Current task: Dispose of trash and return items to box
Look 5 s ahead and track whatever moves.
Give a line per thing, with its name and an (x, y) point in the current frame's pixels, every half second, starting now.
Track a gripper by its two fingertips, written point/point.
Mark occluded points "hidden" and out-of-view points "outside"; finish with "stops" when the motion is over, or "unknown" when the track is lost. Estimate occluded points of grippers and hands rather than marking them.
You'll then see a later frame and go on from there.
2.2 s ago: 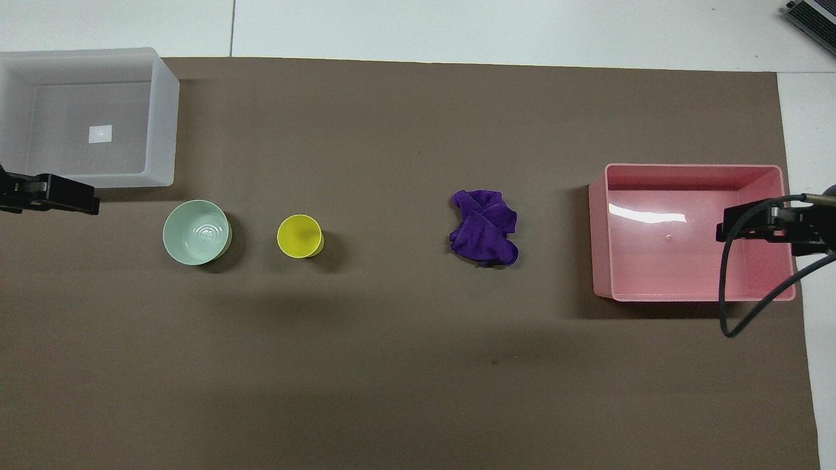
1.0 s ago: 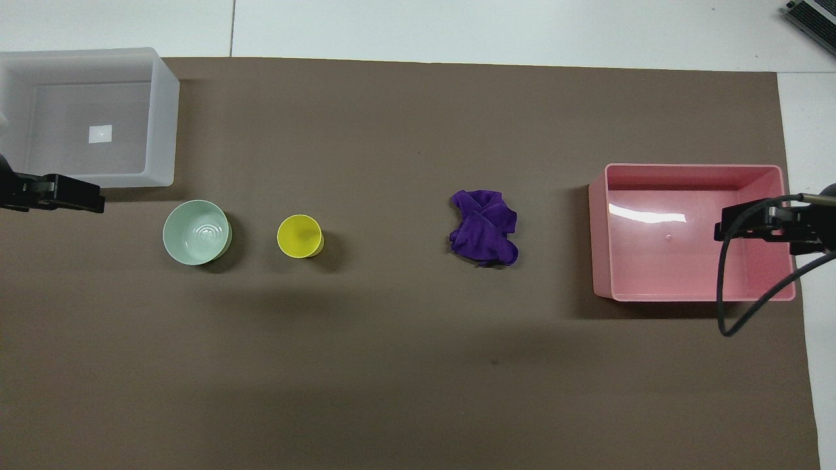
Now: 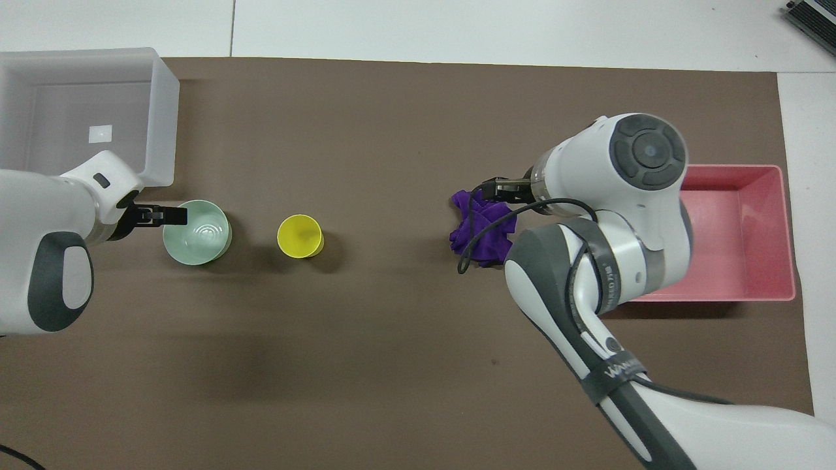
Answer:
pale green bowl: (197, 232) (199, 232) (183, 216) (135, 167) (96, 115) (91, 95) (102, 109) (104, 118) (104, 121) hidden (104, 121)
crumpled purple cloth: (485, 228) (485, 228) (486, 228) (502, 219) (580, 202) (674, 208) (672, 230) (664, 236) stops
robot's left gripper: (195, 221)/(147, 221) (192, 228)/(167, 228) (162, 218)/(161, 218) (97, 171)/(96, 171) (59, 108)/(58, 109) (61, 100)/(60, 100) (74, 116)/(72, 116) (88, 111)/(58, 114) (116, 109)/(60, 107) (209, 173)/(156, 166) (274, 212)/(227, 199)
robot's right gripper: (528, 209)/(481, 206) (512, 219)/(468, 216) (494, 222)/(477, 219) (499, 214)/(492, 212) (596, 187)/(587, 184) (694, 201)/(686, 200) (676, 227)/(669, 225) (691, 223)/(656, 217) (704, 214)/(652, 207) (787, 226)/(721, 216) outside/(761, 215)

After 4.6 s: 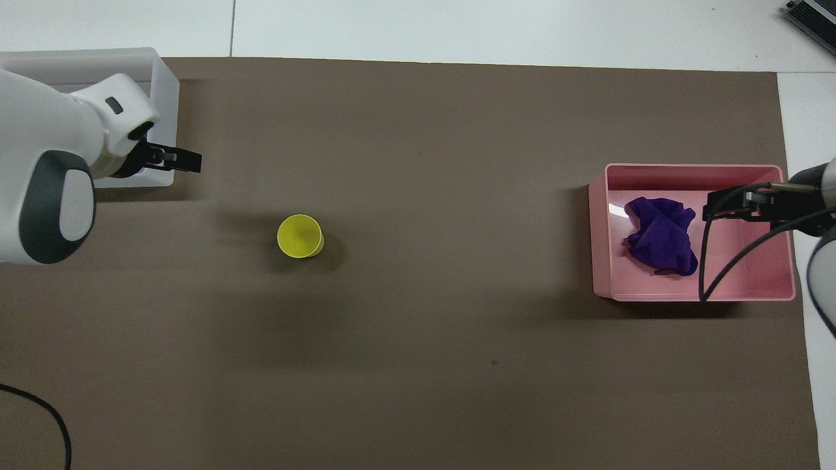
yellow cup: (300, 236) (300, 236) (300, 236) (252, 192) (166, 145) (97, 117) (90, 119) (94, 123) stops
robot's left gripper: (225, 181)/(172, 172) (285, 221)/(239, 209) (299, 229)/(277, 225) (258, 206)/(256, 206) (146, 138)/(144, 138) (61, 116)/(59, 116) (69, 126)/(67, 126) (84, 130)/(71, 134) (100, 117)/(50, 124) (134, 124)/(79, 122) (144, 182)/(83, 174)
robot's right gripper: (812, 228)/(741, 217) (830, 227)/(756, 216) (798, 231)/(726, 223) (799, 234)/(727, 225) (799, 234)/(727, 226) (797, 237)/(725, 228) stops

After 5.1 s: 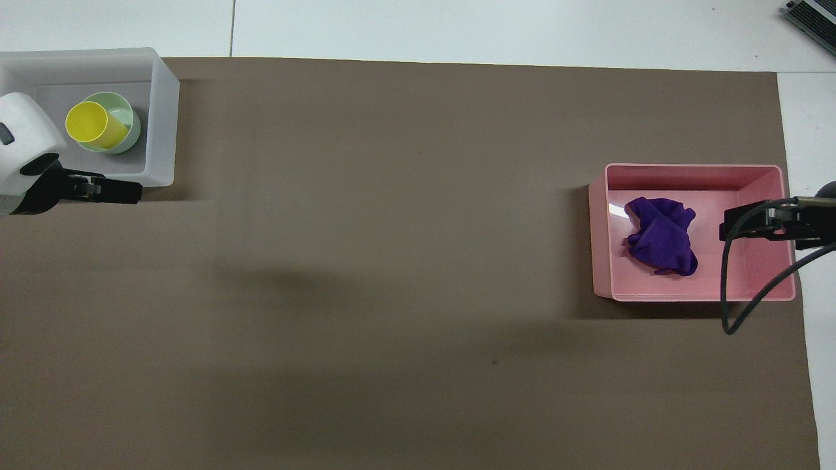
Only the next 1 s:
robot's left gripper: (136, 189)/(73, 180) (97, 193)/(27, 182) (96, 203)/(26, 194)

